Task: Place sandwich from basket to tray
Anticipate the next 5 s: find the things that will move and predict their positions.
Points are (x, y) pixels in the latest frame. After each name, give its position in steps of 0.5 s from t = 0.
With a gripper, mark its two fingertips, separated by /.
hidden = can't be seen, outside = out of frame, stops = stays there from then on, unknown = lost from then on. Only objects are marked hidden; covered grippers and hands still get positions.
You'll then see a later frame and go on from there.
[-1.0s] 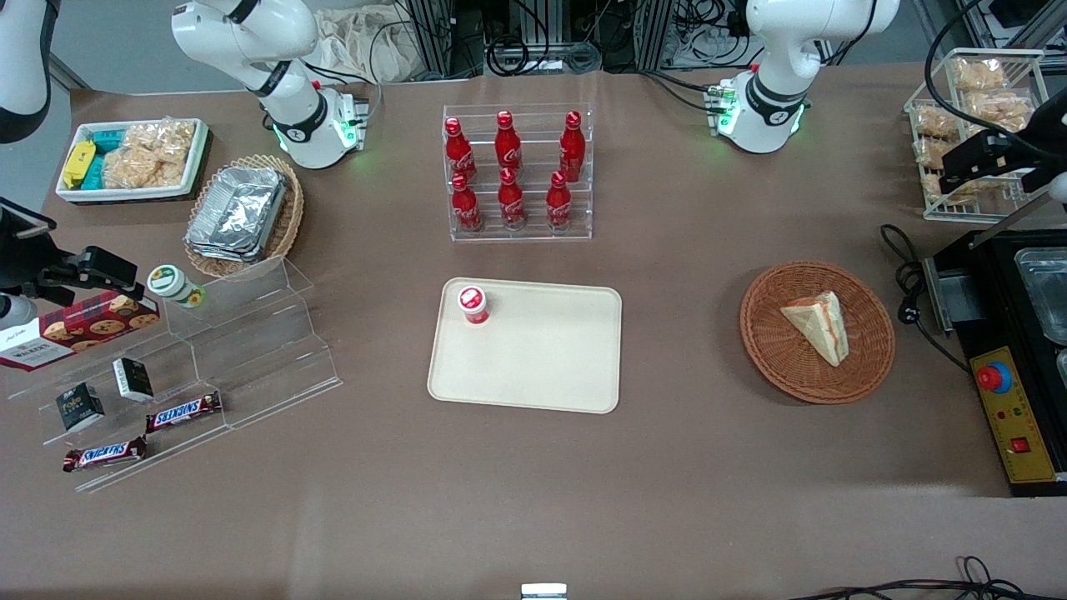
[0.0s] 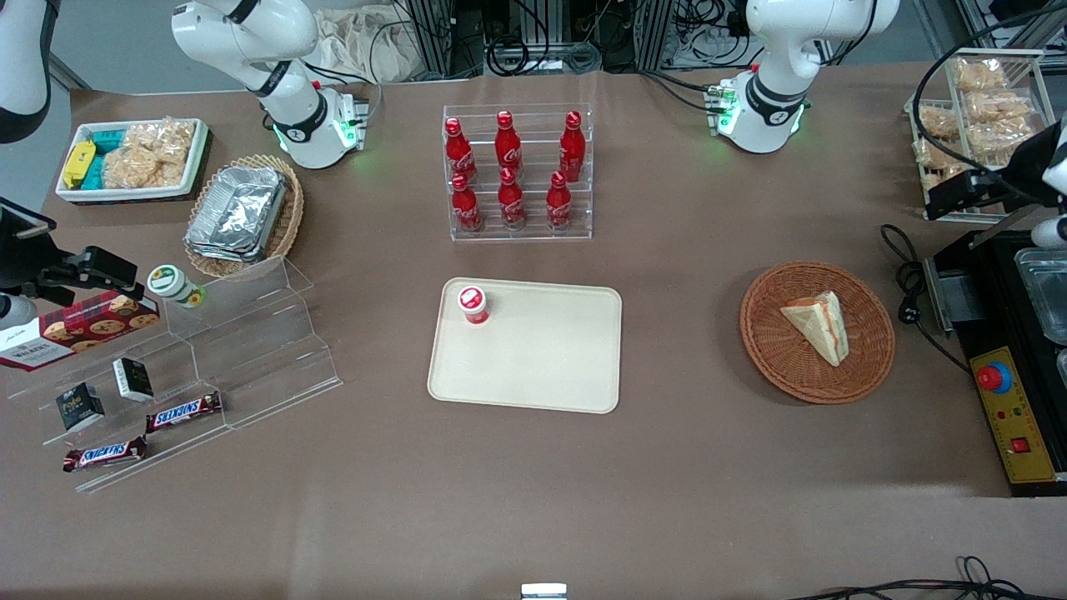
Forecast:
triangular sandwich: (819, 325) (819, 325) (819, 325) (819, 325) (819, 325) (827, 330) (765, 320) (700, 310) (649, 302) hidden hidden
right gripper: (930, 195)/(927, 215) (903, 250)/(904, 271) (876, 305)/(881, 328) (848, 325)/(854, 350) (826, 317)/(833, 340) (833, 320)/(838, 342) (774, 314)/(768, 328) (711, 308)/(693, 314) (656, 308)/(630, 308) (631, 328)/(604, 328) (610, 347)/(584, 347)

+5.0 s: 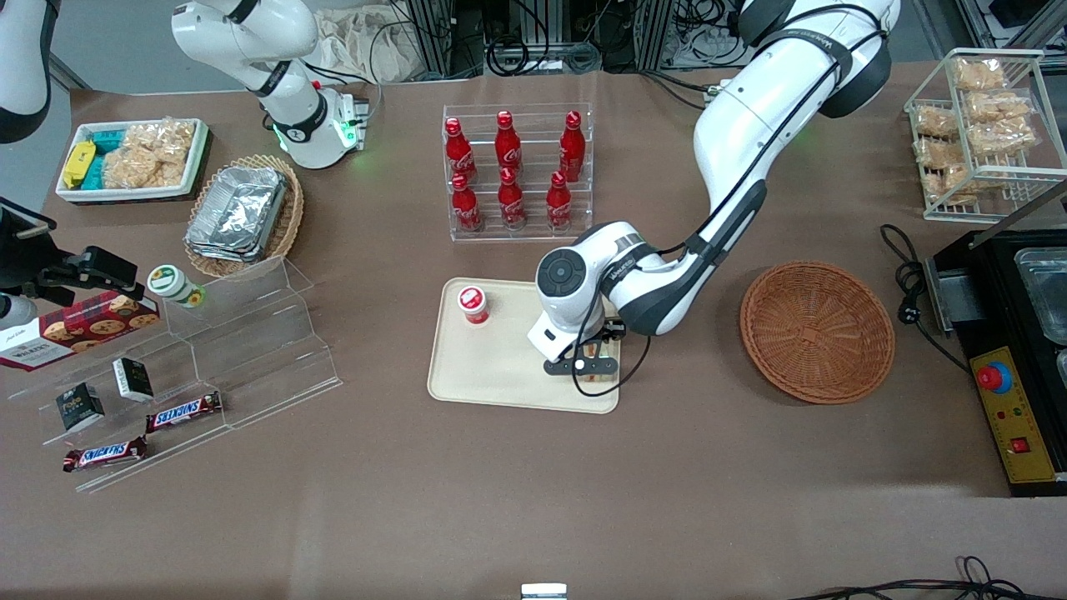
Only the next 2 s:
right gripper: (607, 347)/(580, 347) (675, 349)/(647, 352) (743, 352)/(714, 358) (812, 332)/(787, 342) (881, 249)/(875, 267)

